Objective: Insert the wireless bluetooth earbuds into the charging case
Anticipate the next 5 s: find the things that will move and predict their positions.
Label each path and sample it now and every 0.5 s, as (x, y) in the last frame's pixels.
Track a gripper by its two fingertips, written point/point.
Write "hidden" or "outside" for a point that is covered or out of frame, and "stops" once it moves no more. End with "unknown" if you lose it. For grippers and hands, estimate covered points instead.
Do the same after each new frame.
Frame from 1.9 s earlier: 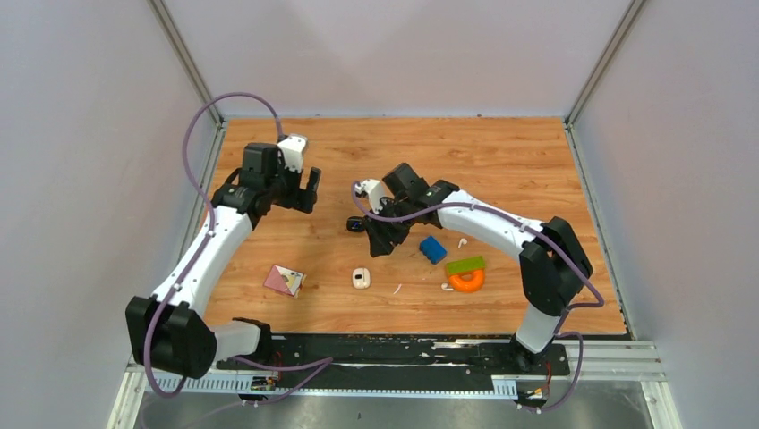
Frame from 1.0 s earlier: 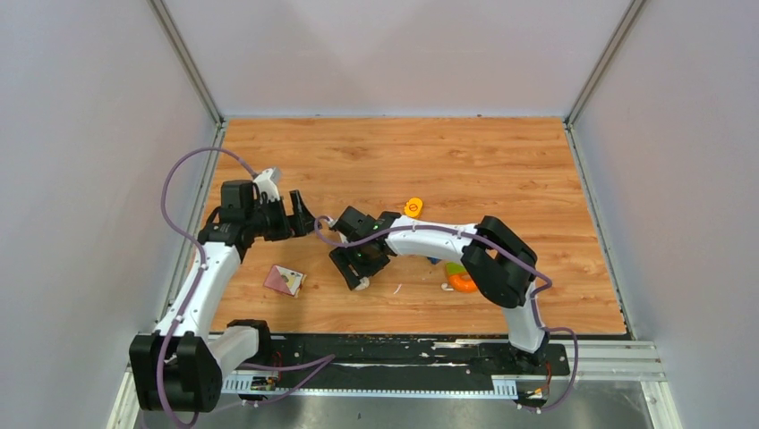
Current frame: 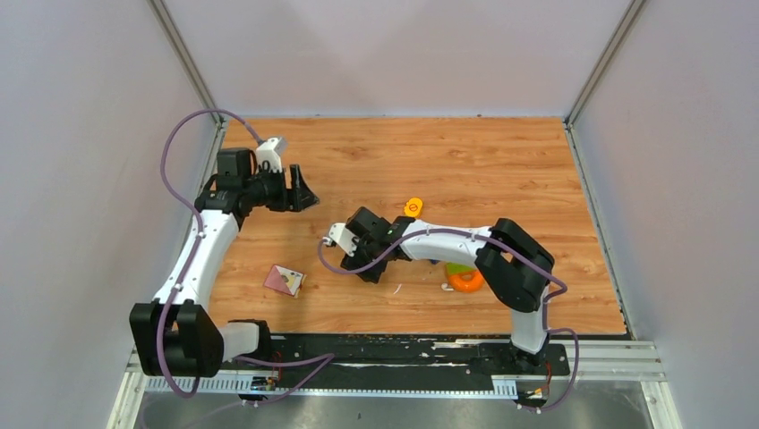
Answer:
robot's left gripper: (300, 198)/(319, 199) (354, 184)/(361, 193) (372, 177)/(377, 184) (379, 179)/(381, 182) (381, 194)/(381, 198) (385, 187)/(385, 193) (389, 191)/(389, 197) (394, 181)/(394, 208) (395, 189)/(395, 199) stops
robot's right gripper: (366, 277)/(371, 262) (380, 198)/(382, 179) (380, 193)/(382, 173) (376, 189)/(378, 169) (385, 177)/(390, 147) (388, 197)/(389, 183) (388, 194)/(389, 188) (389, 194)/(389, 187) (392, 191)/(393, 183) (392, 191)/(393, 183) (399, 170)/(403, 162)

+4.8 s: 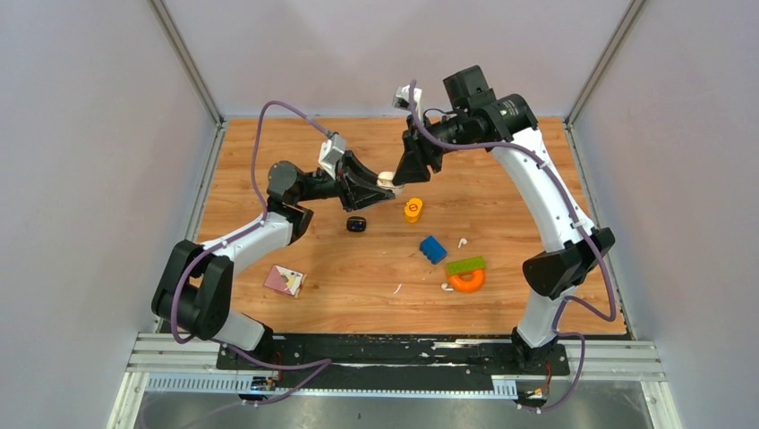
white charging case: (387, 181) (387, 177) (367, 157) (360, 157) (356, 158) stops
robot's left gripper: (396, 188)/(396, 194) (396, 186)/(396, 192) (373, 164)/(374, 169) (364, 164)/(365, 168) stops
robot's right gripper: (395, 181)/(398, 171) (401, 163)/(405, 155) (464, 222)/(468, 214) (460, 230)/(460, 223) (448, 274)/(443, 267) (441, 281)/(435, 274) (447, 285)/(439, 278) (450, 289)/(440, 281) stops

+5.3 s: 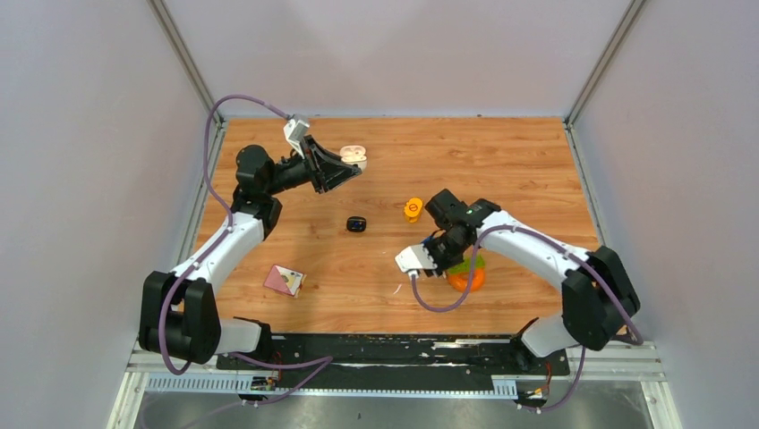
robot's right gripper: (436, 269)/(433, 265) (428, 256)/(427, 252) (421, 271)/(430, 261) (433, 268)/(444, 262) (429, 264)/(437, 259) (431, 272)/(438, 267) (430, 279)/(441, 273) (433, 280)/(443, 276) (429, 269)/(434, 266) (426, 267)/(434, 256) (429, 274)/(431, 263)

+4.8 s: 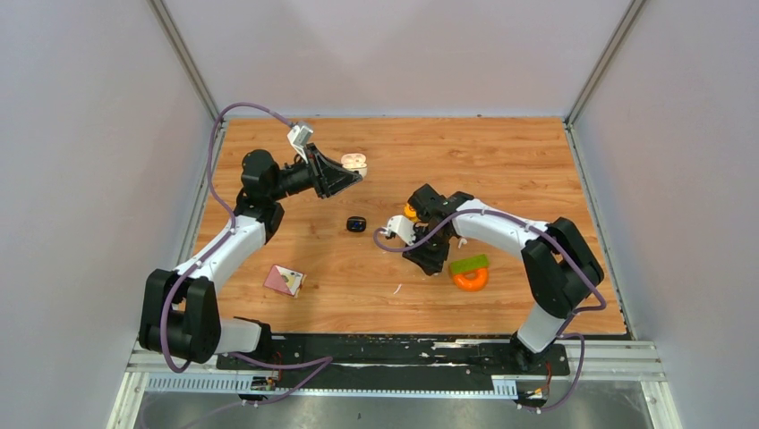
white charging case: (353, 165) (353, 165) (353, 166) (353, 166) (354, 166) (361, 168) (375, 174) (378, 184) stops
white earbud: (435, 273) hidden hidden hidden hidden hidden (403, 204) (378, 179) (374, 171) stops
robot's left gripper: (358, 172)/(361, 175) (358, 173)/(361, 176) (358, 174)/(361, 177) (358, 173)/(361, 176) (358, 173)/(361, 176) (363, 174)/(365, 178) (381, 182)/(381, 186) (387, 190)/(386, 196) stops
robot's right gripper: (428, 273)/(431, 262) (431, 275)/(432, 265) (433, 276)/(433, 267) (435, 276)/(435, 270) (434, 277)/(434, 270) (422, 264)/(423, 258) (400, 207)/(399, 199) (378, 182)/(377, 174) (370, 174)/(371, 167) stops

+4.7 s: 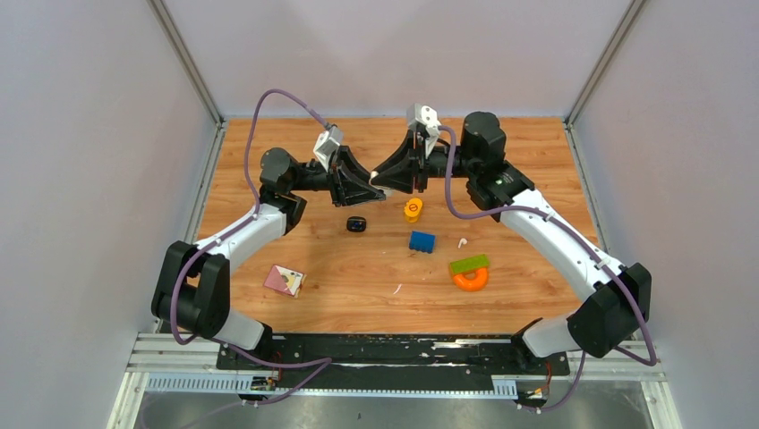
robot's right gripper: (371, 179)/(372, 172) (371, 181)/(372, 174) (378, 173)/(380, 167) (380, 169)/(383, 163) (384, 168)/(387, 162) (387, 162)/(390, 156) (388, 166)/(392, 160) (387, 168)/(390, 162) (386, 176)/(391, 166) (411, 171)/(418, 156) (396, 173)/(404, 156)

